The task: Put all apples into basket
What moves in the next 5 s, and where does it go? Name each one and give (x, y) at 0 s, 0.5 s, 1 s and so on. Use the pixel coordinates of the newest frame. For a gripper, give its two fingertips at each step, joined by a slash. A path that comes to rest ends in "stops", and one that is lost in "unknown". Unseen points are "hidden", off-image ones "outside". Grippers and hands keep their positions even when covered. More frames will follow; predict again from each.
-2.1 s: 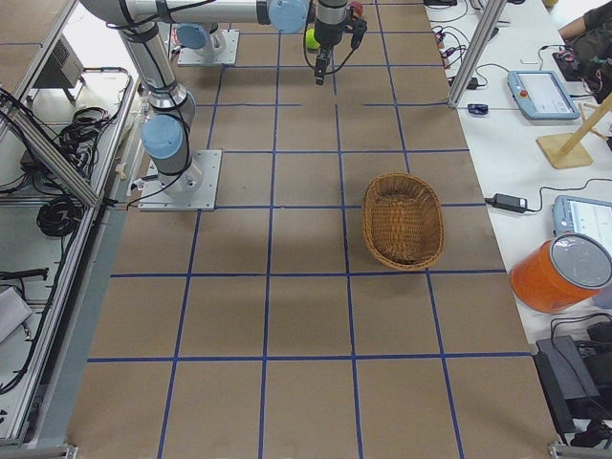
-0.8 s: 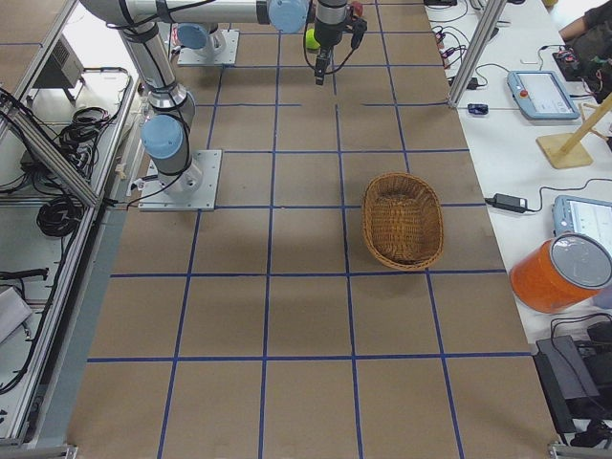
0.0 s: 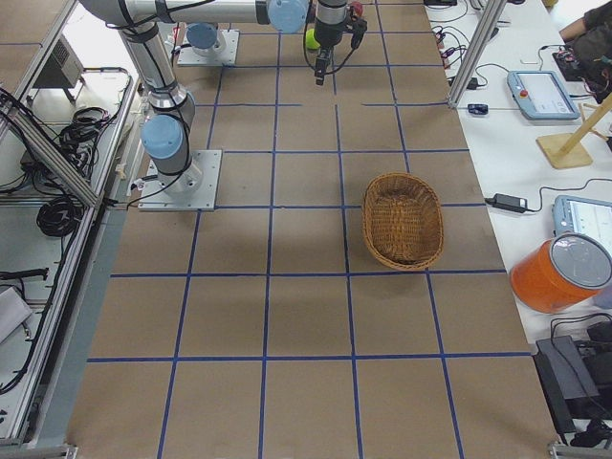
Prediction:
green apple: (313, 39) (313, 39) (314, 39) (315, 38) (318, 45) (325, 66) (332, 88) (336, 98) stops
robot's left gripper: outside/(325, 0) (324, 9)/(324, 20) (316, 28)/(315, 38) (311, 35)/(309, 45) (321, 34)/(321, 42) (334, 45)/(340, 52) (332, 84)/(338, 93) (333, 87)/(339, 97) (342, 40)/(348, 51) (333, 0)/(332, 10) outside
robot's right gripper: (326, 65)/(320, 84) (326, 65)/(320, 84) (326, 65)/(319, 84) (326, 66)/(319, 85) (326, 67)/(319, 86) (327, 67)/(320, 86) (330, 72)/(323, 91) (332, 86)/(323, 105) (330, 86)/(322, 106) (337, 74)/(332, 93) (339, 78)/(336, 95)

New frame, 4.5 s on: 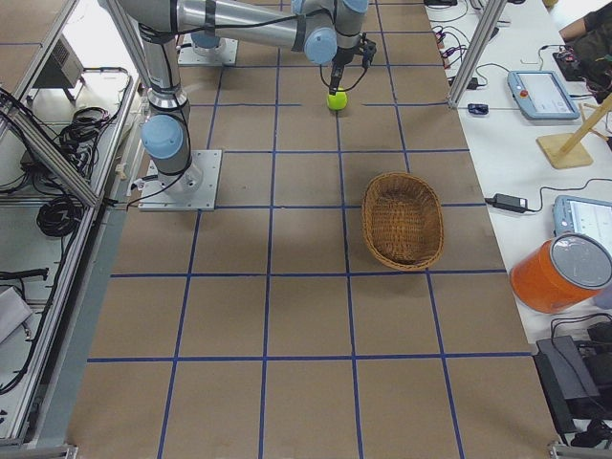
green apple: (337, 100) (337, 100) (337, 100) (337, 100) (348, 107) (361, 113) (374, 120) (385, 158) (395, 201) (396, 228) (391, 241)
dark red apple: hidden hidden (309, 12) (309, 12) hidden hidden hidden hidden (334, 99) stops
robot's left gripper: (334, 1)/(333, 10) outside (313, 3)/(306, 11) (310, 10)/(304, 17) (317, 8)/(312, 15) (335, 16)/(335, 23) (344, 49)/(348, 57) (332, 89)/(335, 97) (338, 82)/(341, 92) (353, 25)/(361, 34) outside/(361, 6)
robot's right gripper: (337, 74)/(332, 94) (339, 78)/(336, 94) (338, 85)/(336, 101) (336, 90)/(334, 106) (336, 97)/(334, 111) (344, 93)/(342, 107) (372, 113)/(370, 130) (387, 156)/(392, 174) (395, 207)/(404, 227) (395, 228)/(403, 249) (392, 235)/(400, 258)

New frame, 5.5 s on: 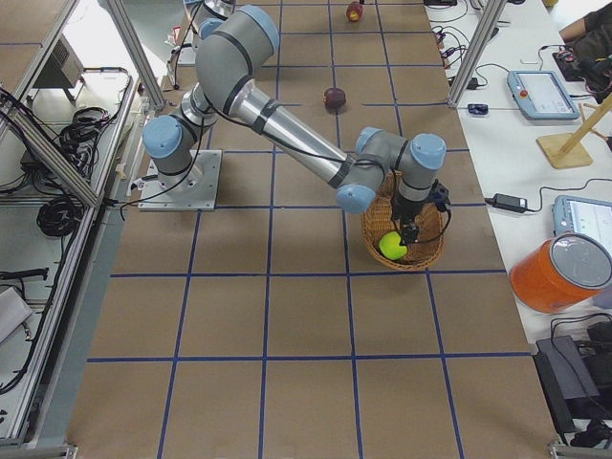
dark red apple: (334, 99) (334, 99) (334, 99) (334, 99) (334, 99) (335, 99) (337, 100) (355, 106) (377, 143) (389, 175) (393, 195)
robot's left gripper: outside/(359, 6) (354, 9)/(349, 17) (352, 11)/(348, 17) (349, 5)/(349, 10) (345, 8)/(349, 15) (340, 21)/(346, 28) (347, 36)/(353, 44) (344, 54)/(350, 62) (334, 87)/(338, 96) (331, 82)/(337, 94) (329, 32)/(333, 43)
robot's right gripper: (396, 211)/(404, 235) (386, 133)/(394, 154) (361, 85)/(365, 105) (339, 83)/(340, 100) (336, 85)/(336, 102) (332, 90)/(333, 107) (334, 95)/(334, 108) (350, 98)/(349, 112) (379, 138)/(377, 153) (395, 189)/(397, 207) (395, 212)/(398, 230)

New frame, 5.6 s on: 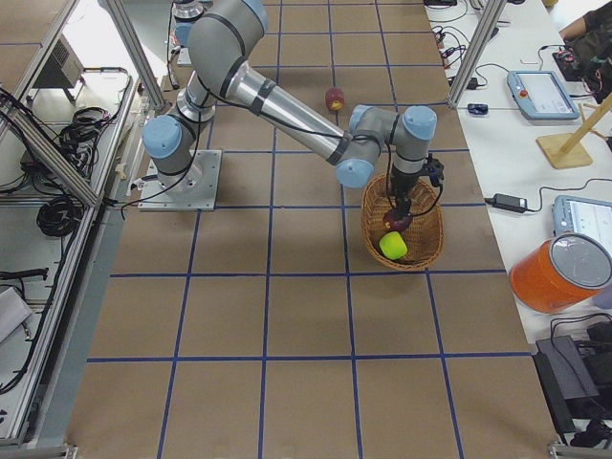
red and yellow apple: (335, 99) (335, 99) (335, 99) (335, 99) (335, 98) (335, 98) (346, 112) (364, 133) (382, 155) (391, 175) (395, 194)
robot's right gripper: (394, 194)/(398, 216) (377, 123)/(380, 144) (351, 87)/(353, 106) (340, 83)/(340, 100) (337, 81)/(337, 99) (339, 87)/(338, 105) (338, 90)/(338, 103) (359, 88)/(357, 101) (391, 133)/(387, 148) (402, 177)/(401, 193) (404, 184)/(403, 201)

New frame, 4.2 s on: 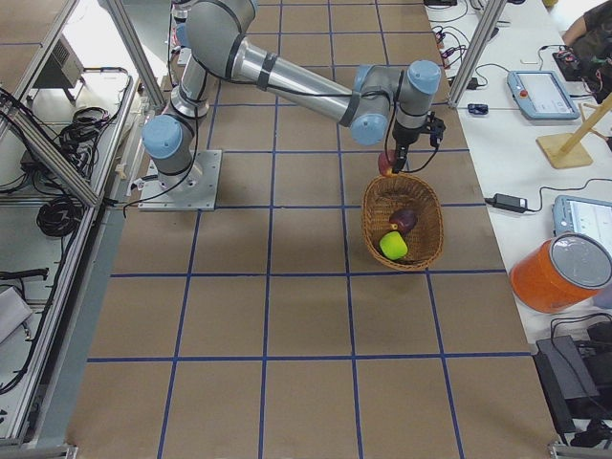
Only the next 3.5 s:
red and yellow apple: (389, 164) (393, 183) (396, 197) stops
robot's right gripper: (397, 155)/(395, 171) (403, 183)/(403, 199) (404, 179)/(403, 200) (384, 138)/(384, 159) (358, 83)/(358, 101) (327, 66)/(326, 86) (323, 69)/(321, 88) (324, 65)/(322, 84)

